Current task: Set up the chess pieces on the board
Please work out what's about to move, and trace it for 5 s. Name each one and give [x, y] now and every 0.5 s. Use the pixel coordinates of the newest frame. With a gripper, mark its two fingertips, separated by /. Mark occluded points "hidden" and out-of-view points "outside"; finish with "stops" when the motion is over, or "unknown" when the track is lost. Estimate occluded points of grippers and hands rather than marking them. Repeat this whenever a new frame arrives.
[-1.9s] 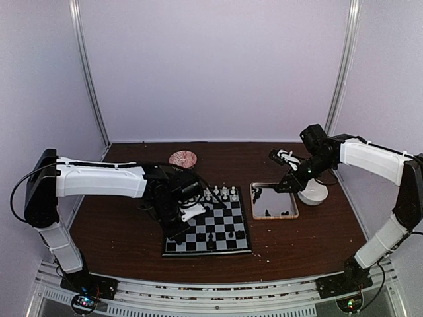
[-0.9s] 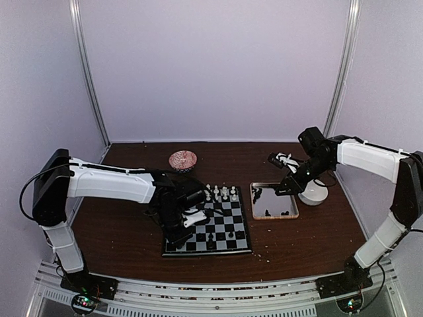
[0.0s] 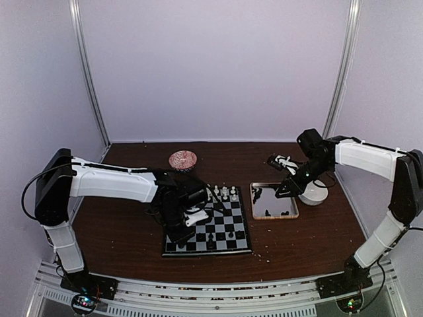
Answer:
black chess bishop: [258, 193] [258, 193] [258, 193] [258, 193] [258, 193] [258, 194] [259, 195] [260, 195] [258, 197] [258, 204] [258, 208]
robot's left gripper: [183, 244]/[184, 244] [182, 242]/[184, 245] [185, 215]/[190, 221] [189, 182]/[198, 187] [194, 182]/[202, 187] [194, 183]/[203, 188] [195, 184]/[204, 188] [197, 185]/[205, 189] stops
robot's right gripper: [277, 196]/[279, 192] [277, 197]/[279, 193] [279, 194]/[282, 190] [277, 186]/[279, 180] [266, 189]/[265, 181] [262, 197]/[260, 189] [265, 202]/[263, 195] [264, 203]/[262, 196] [258, 200]/[255, 192] [263, 208]/[260, 201] [264, 209]/[261, 202]

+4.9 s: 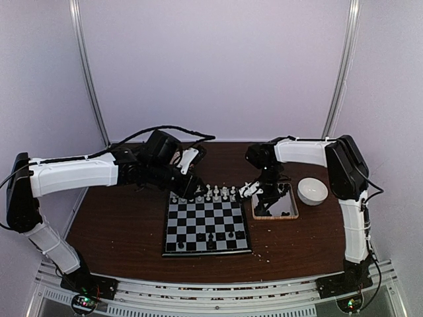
black chess bishop: [258, 208] [258, 207] [261, 208] [263, 207] [261, 196] [259, 189] [258, 189] [258, 189] [257, 188] [237, 183] [199, 214]
robot's left gripper: [199, 187]/[207, 191] [199, 188]/[207, 192] [199, 188]/[207, 192] [201, 191]/[209, 195] [222, 189]/[228, 193] [244, 187]/[250, 191] [251, 188]/[257, 191] [254, 188]/[256, 189] [254, 187]/[255, 187] [233, 180]/[234, 181] [192, 209]/[193, 211]
robot's right gripper: [264, 210]/[262, 203] [262, 209]/[259, 201] [264, 209]/[262, 205] [268, 207]/[268, 204] [263, 194]/[264, 192] [259, 191]/[260, 190] [258, 192]/[259, 191] [258, 193]/[259, 191] [260, 193]/[261, 190] [275, 184]/[275, 180] [275, 189]/[277, 185]

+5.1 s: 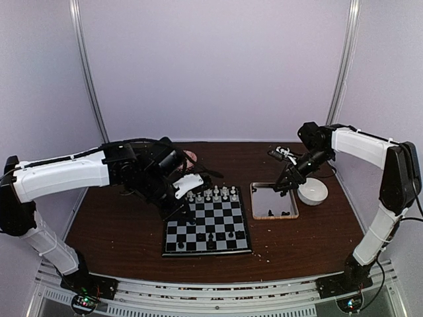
black chess bishop: [192, 221] [194, 233] [197, 243] stops
black chess pawn: [270, 213] [270, 213] [270, 213] [270, 213] [270, 213] [270, 213] [270, 213] [270, 213] [271, 213] [273, 213] [279, 215]
robot's left gripper: [190, 217]/[191, 219] [192, 238]/[192, 240] [198, 242]/[198, 244] [201, 242]/[201, 244] [201, 242]/[201, 244] [200, 238]/[202, 245] [194, 203]/[199, 211] [195, 193]/[201, 200] stops
robot's right gripper: [275, 190]/[277, 185] [275, 191]/[277, 187] [274, 193]/[276, 188] [274, 193]/[276, 189] [274, 194]/[276, 190] [274, 195]/[276, 191] [276, 199]/[279, 193] [269, 208]/[273, 200] [267, 213]/[273, 206] [271, 215]/[276, 208] [277, 216]/[281, 212]

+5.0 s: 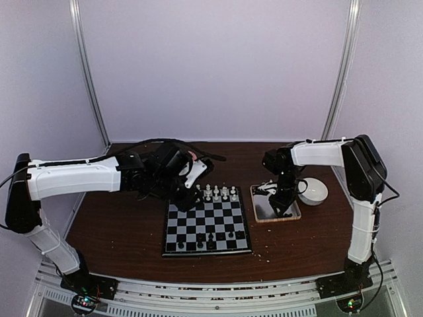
black chess bishop: [287, 215] [287, 216] [287, 216] [287, 216] [286, 216] [286, 217] [283, 214] [274, 203] [269, 194] [269, 191] [269, 190]
black chess pawn: [279, 215] [278, 216] [278, 216] [279, 216] [280, 216] [281, 217] [281, 215] [279, 206] [277, 198] stops
robot's left gripper: [196, 196]/[202, 202] [196, 196]/[202, 202] [196, 196]/[202, 202] [196, 196]/[202, 202] [196, 197]/[202, 203] [196, 197]/[202, 203] [197, 196]/[203, 202] [214, 188]/[220, 194] [245, 187]/[250, 189] [260, 188]/[264, 188] [264, 189]/[267, 188]
robot's right gripper: [277, 216]/[281, 212] [276, 216]/[278, 214] [267, 213]/[269, 210] [277, 216]/[280, 211] [280, 217]/[283, 213] [283, 218]/[286, 213] [285, 219]/[287, 215] [277, 204]/[279, 201] [272, 198]/[274, 196] [270, 195]/[272, 193] [270, 194]/[272, 193]

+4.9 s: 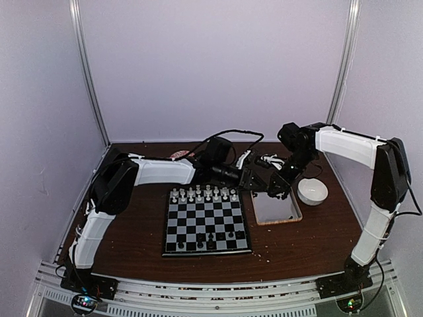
black chess bishop: [269, 190] [268, 190] [268, 189] [268, 188] [268, 187] [268, 186] [270, 186] [269, 186] [269, 184] [261, 185] [243, 195]
black chess pawn: [276, 196] [276, 196] [276, 195] [276, 194] [276, 194] [276, 193] [276, 192] [276, 193] [269, 206] [267, 213] [266, 213]
robot's left gripper: [263, 189]/[266, 188] [264, 190]/[267, 189] [266, 188]/[267, 188] [266, 187]/[268, 187] [268, 186]/[269, 186] [268, 186]/[269, 185] [268, 185]/[269, 185] [265, 185]/[266, 185] [265, 182]/[265, 182] [263, 183]/[263, 183] [234, 171]/[234, 171]
robot's right gripper: [270, 195]/[272, 193] [270, 193]/[272, 192] [269, 192]/[271, 191] [269, 191]/[271, 190] [270, 190]/[272, 189] [270, 189]/[272, 188] [272, 187]/[277, 184] [274, 193]/[278, 189] [272, 195]/[275, 192] [272, 195]/[275, 193] [284, 186]/[288, 183]

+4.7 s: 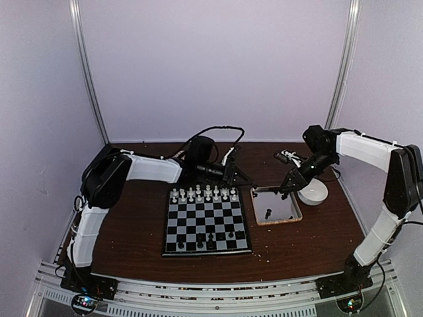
black chess bishop: [254, 186] [233, 203] [211, 221] [212, 230] [218, 236] [222, 241] stops
black chess pawn: [268, 213] [264, 213] [259, 213] stops
robot's left gripper: [251, 183]/[252, 183] [208, 185]/[209, 186] [194, 220]/[195, 221] [223, 224]/[223, 225] [226, 233]/[226, 234] [224, 239]/[224, 241] [224, 241]/[225, 242] [224, 242]/[224, 243] [224, 238]/[224, 243] [213, 177]/[217, 188] [178, 160]/[185, 167]
robot's right gripper: [280, 191]/[283, 189] [284, 187]/[288, 184] [283, 190]/[287, 187] [284, 191]/[287, 187] [284, 192]/[287, 189] [284, 194]/[287, 190] [284, 194]/[287, 191] [284, 195]/[287, 192] [284, 195]/[287, 192] [292, 197]/[296, 192] [290, 218]/[293, 213]

